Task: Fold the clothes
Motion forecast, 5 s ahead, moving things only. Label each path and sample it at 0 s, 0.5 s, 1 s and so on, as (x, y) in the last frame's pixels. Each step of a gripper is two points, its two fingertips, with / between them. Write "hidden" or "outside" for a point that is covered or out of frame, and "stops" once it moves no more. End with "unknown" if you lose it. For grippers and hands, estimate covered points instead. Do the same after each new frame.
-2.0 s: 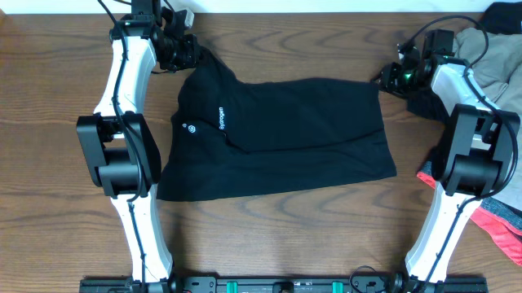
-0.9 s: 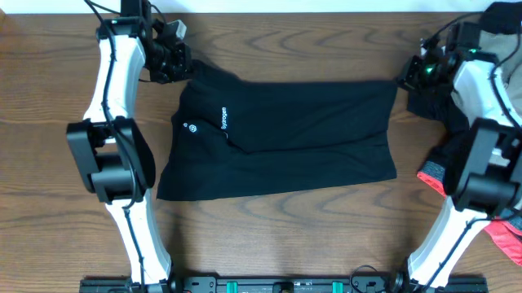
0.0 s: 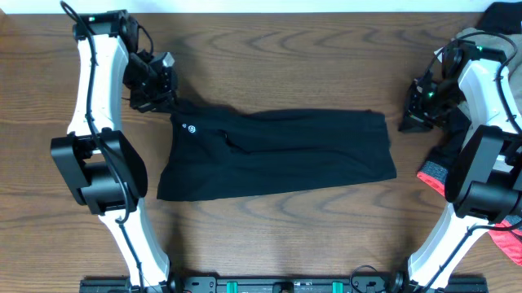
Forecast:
robot's left gripper: (180, 110)/(180, 110) (177, 119)/(177, 119) (178, 128)/(179, 128) (185, 133)/(186, 133) (184, 151)/(185, 151) (200, 153)/(201, 152) (202, 143)/(203, 142) (200, 184)/(201, 184) (198, 197)/(208, 194) (197, 159)/(200, 158) (203, 140)/(204, 140)
robot's right gripper: (400, 129)/(402, 129) (411, 134)/(413, 135) (388, 128)/(390, 128) (374, 146)/(376, 147) stops

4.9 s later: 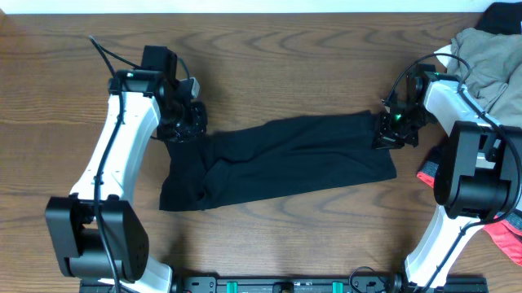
black shirt: (277, 160) (279, 159) (281, 156) (277, 151) (275, 149) (274, 149) (274, 149) (274, 150) (272, 150) stops
robot's left gripper: (202, 133)/(203, 133) (191, 147)/(197, 146) (188, 148)/(197, 147) (181, 141)/(189, 140) (176, 138)/(191, 134) (186, 115)/(205, 112) (216, 154)/(232, 154) (200, 165)/(211, 165) (191, 166)/(205, 166) stops
robot's right gripper: (375, 146)/(377, 146) (379, 145)/(380, 145) (383, 135)/(385, 135) (381, 132)/(387, 134) (392, 112)/(399, 114) (368, 124)/(375, 125) (366, 128)/(372, 129) (366, 129)/(372, 130) (366, 131)/(373, 133) (389, 131)/(402, 139) (375, 138)/(393, 150)

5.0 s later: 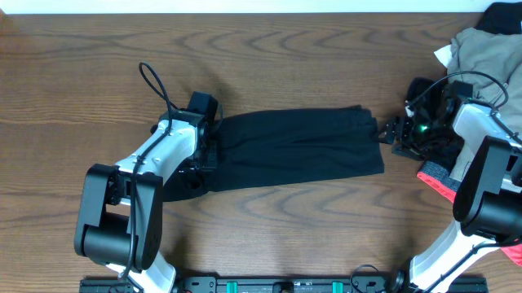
black shirt: (269, 151) (269, 151) (269, 151) (273, 150) (305, 146) (286, 149) (279, 151) stops
robot's left gripper: (189, 165)/(204, 165) (189, 165)/(204, 165) (189, 165)/(204, 165) (179, 153)/(216, 152) (179, 142)/(216, 140) stops
robot's right gripper: (374, 138)/(391, 149) (361, 136)/(374, 145) (369, 138)/(371, 140) (373, 139)/(373, 139) (412, 120)/(412, 120) (346, 133)/(346, 133) (308, 144)/(308, 144) (304, 141)/(304, 141) (304, 137)/(304, 137) (295, 137)/(296, 137) (289, 146)/(304, 140)

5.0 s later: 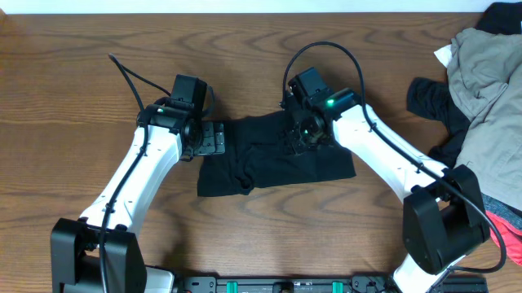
robot's right gripper: (289, 146)/(304, 140) (321, 139)/(336, 136) (319, 142)/(331, 140) (307, 144)/(319, 143) (311, 140)/(311, 140) (298, 118)/(298, 118) (316, 117)/(316, 117) (336, 134)/(336, 134) (314, 137)/(314, 137) (299, 116)/(299, 116) (296, 124)/(296, 124)

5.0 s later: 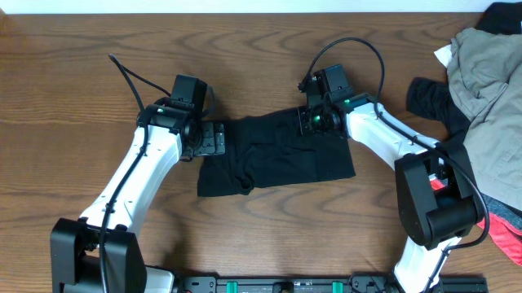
black shirt: (277, 150) (277, 150) (277, 150) (277, 150) (277, 150) (277, 150) (277, 150) (277, 151) (279, 151) (276, 149) (242, 144)
robot's left gripper: (179, 145)/(217, 143) (178, 145)/(217, 143) (178, 145)/(217, 144) (178, 146)/(217, 144) (178, 146)/(217, 144) (178, 146)/(217, 144) (178, 146)/(217, 144) (190, 148)/(226, 143) (206, 166)/(234, 157) (227, 166)/(228, 165) (189, 154)/(190, 154)
robot's right gripper: (296, 124)/(296, 124) (279, 141)/(280, 141) (309, 124)/(316, 123) (321, 158)/(330, 158) (308, 167)/(316, 166) (300, 184)/(301, 183) (300, 187)/(306, 184) (304, 159)/(311, 156) (305, 159)/(311, 156) (305, 159)/(311, 156) (322, 147)/(330, 146)

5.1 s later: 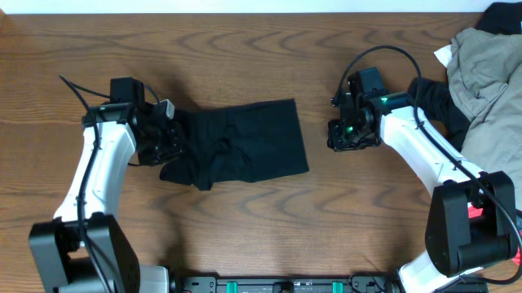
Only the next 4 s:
robot's left gripper: (185, 151)/(186, 151) (180, 141)/(181, 141) stops
robot's right gripper: (329, 144)/(336, 143) (330, 144)/(337, 143) (274, 148)/(282, 143) (235, 154)/(243, 145) (227, 160)/(236, 150) (225, 153)/(228, 149) (223, 139)/(223, 139) (240, 110)/(246, 106) (246, 121)/(256, 117)

